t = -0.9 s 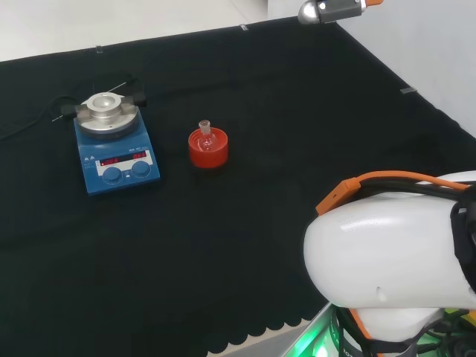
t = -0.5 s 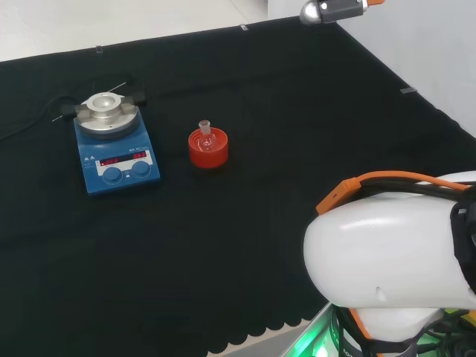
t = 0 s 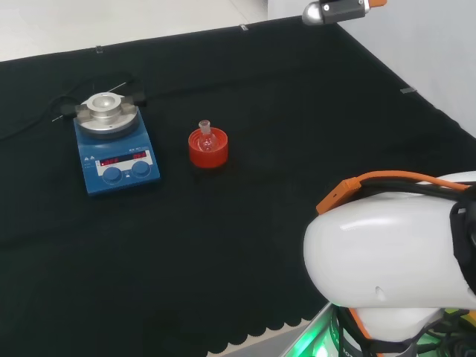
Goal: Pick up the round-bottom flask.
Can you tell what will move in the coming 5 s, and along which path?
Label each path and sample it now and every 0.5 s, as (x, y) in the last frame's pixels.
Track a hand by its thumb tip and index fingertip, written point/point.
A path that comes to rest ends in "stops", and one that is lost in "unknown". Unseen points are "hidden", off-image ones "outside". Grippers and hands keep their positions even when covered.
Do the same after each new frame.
five-fingered robot hand: outside (254, 7)/(257, 0) (250, 20)/(255, 0) (248, 29)/(253, 4) (249, 33)/(253, 12) (248, 41)/(250, 20) (244, 55)/(244, 33) (238, 70)/(237, 46) (231, 84)/(229, 60) (230, 94)/(227, 71) (228, 105)/(225, 82)

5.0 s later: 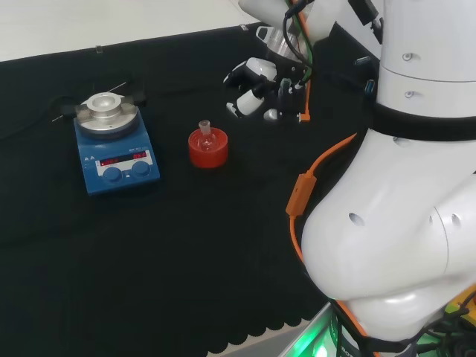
five-fingered robot hand: (228, 105)/(225, 82) (224, 112)/(220, 88) (220, 118)/(216, 95) (216, 124)/(212, 101) (212, 127)/(208, 105) (208, 129)/(204, 110) (204, 132)/(201, 114) (203, 133)/(199, 116) (202, 133)/(199, 119) (202, 134)/(201, 123) (201, 133)/(201, 124)

